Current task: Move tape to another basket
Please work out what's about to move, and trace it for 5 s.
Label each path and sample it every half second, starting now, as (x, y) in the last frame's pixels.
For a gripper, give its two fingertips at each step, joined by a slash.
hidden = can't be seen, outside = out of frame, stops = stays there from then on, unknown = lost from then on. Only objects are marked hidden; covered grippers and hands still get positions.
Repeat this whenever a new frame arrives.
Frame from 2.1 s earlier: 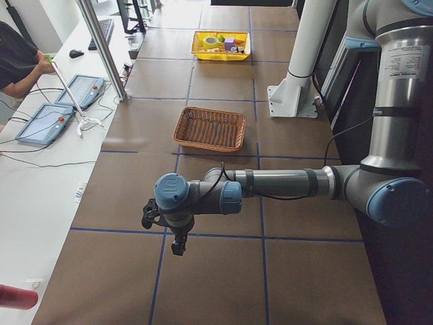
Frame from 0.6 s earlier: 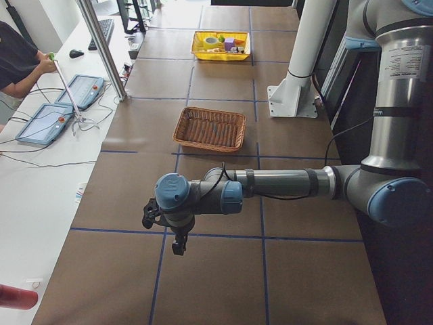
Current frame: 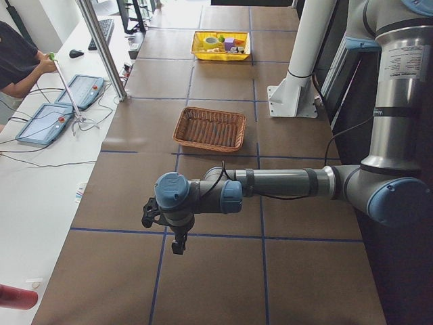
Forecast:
yellow tape roll: (211, 43) (211, 43) (211, 43) (211, 43) (211, 43) (211, 43) (210, 41) (208, 39) (206, 36) (203, 38) (201, 40)
robot's left gripper: (183, 248)/(190, 222) (183, 247)/(190, 222) (184, 247)/(190, 222) (183, 247)/(190, 222) (183, 247)/(190, 221) (183, 247)/(190, 221) (183, 246)/(189, 221) (182, 243)/(189, 218) (181, 237)/(188, 212) (178, 224)/(186, 200) (184, 192)/(187, 170)
robot's right gripper: (213, 4)/outside (207, 4)/outside (207, 15)/(207, 10) (208, 30)/(209, 24) (209, 39)/(209, 33) (211, 43)/(210, 37) (212, 45)/(211, 39) (211, 43)/(211, 41) (207, 34)/(207, 33) (198, 32)/(199, 31) (201, 43)/(202, 43)

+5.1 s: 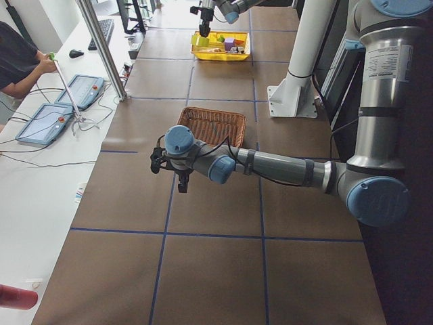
yellow tape roll: (200, 41) (210, 49) (220, 46) (231, 41) (238, 42) (245, 44) (247, 46) (249, 49) (251, 51) stops
robot's left gripper: (186, 186)/(188, 165) (204, 156)/(201, 137) (210, 127)/(205, 108) (216, 99)/(210, 81) (228, 76)/(220, 60) (238, 58)/(230, 43) (248, 54)/(239, 40) (250, 53)/(241, 39) (255, 50)/(246, 37) (254, 48)/(245, 35) (253, 47)/(245, 36)
robot's right gripper: (203, 45)/(204, 45) (212, 55)/(213, 56) (222, 51)/(223, 53) (232, 49)/(233, 52) (240, 48)/(240, 51) (246, 52)/(247, 55) (251, 57)/(252, 60) (253, 59)/(254, 62) stops

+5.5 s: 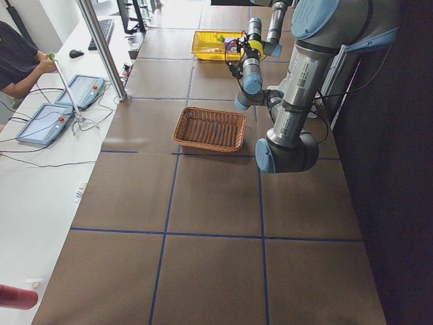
yellow tape roll: (252, 51) (253, 50) (252, 51) (248, 54) (244, 58) (233, 68) (223, 78) (215, 88) (212, 103) (212, 113) (214, 121)
robot's left gripper: (252, 46)/(245, 36) (251, 45)/(246, 37) (249, 43)/(248, 40) (247, 43)/(246, 40) (239, 50)/(237, 47) (225, 62)/(224, 58) (216, 72)/(215, 68) (212, 82)/(211, 79) (210, 96)/(209, 92) (212, 110)/(212, 107) (212, 122)/(212, 119)
robot's right gripper: (254, 60)/(254, 63) (254, 61)/(254, 63) (253, 55)/(255, 66) (252, 54)/(255, 67) (248, 53)/(251, 66) (233, 55)/(234, 65) (217, 58)/(217, 61) (213, 49)/(213, 45) (208, 33)/(207, 27) (209, 21)/(206, 14) (210, 12)/(207, 6)

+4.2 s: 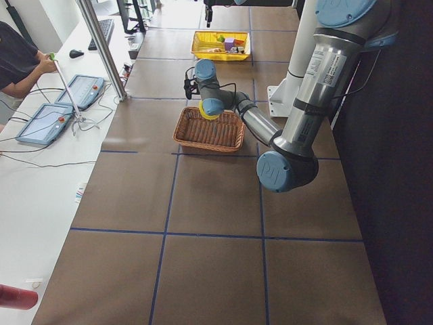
yellow tape roll: (210, 110) (213, 117) (215, 124) (216, 129) stops
robot's left gripper: (211, 102)/(210, 99) (212, 116)/(212, 113) (214, 124)/(214, 121) (217, 127)/(217, 121) (212, 124)/(214, 112) (204, 125)/(207, 111) (198, 151)/(203, 134) (193, 175)/(198, 156) (193, 206)/(197, 184) (194, 230)/(199, 205) (196, 244)/(201, 219)
robot's right gripper: (208, 28)/(207, 21) (210, 16)/(207, 9) (210, 10)/(208, 5) (210, 10)/(208, 4) (209, 8)/(207, 2) (209, 4)/outside (215, 2)/outside (219, 4)/outside stops

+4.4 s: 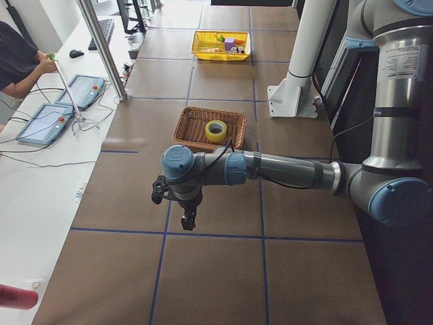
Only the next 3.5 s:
robot's left gripper: (193, 225)/(199, 202) (196, 241)/(201, 216) (195, 247)/(200, 222) (195, 246)/(199, 221) stops

